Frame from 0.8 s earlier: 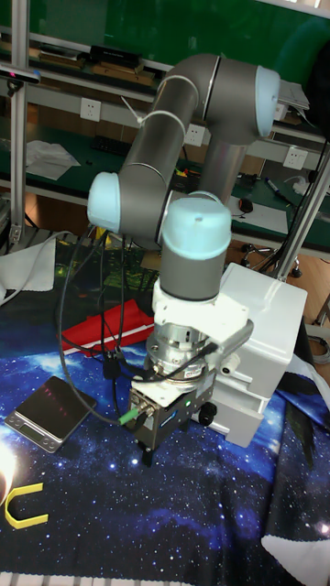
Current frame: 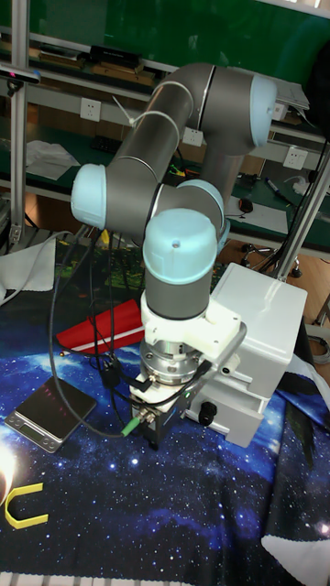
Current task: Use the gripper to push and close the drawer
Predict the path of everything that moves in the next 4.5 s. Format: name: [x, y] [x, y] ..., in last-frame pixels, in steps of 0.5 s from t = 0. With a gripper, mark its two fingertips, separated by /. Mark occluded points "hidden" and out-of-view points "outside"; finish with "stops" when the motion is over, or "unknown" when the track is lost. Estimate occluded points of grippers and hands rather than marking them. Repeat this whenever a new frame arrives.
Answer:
white drawer with black knob: [220, 405] [220, 405] [221, 401] [224, 395] [226, 390] stops
robot gripper: [155, 449]/[182, 413] [162, 450]/[187, 414] [167, 443]/[191, 408] [171, 431]/[194, 397] [172, 424]/[194, 392] [160, 440]/[183, 411] [153, 448]/[175, 424] [162, 420]/[179, 407] [172, 392]/[183, 390] [176, 381]/[185, 384]

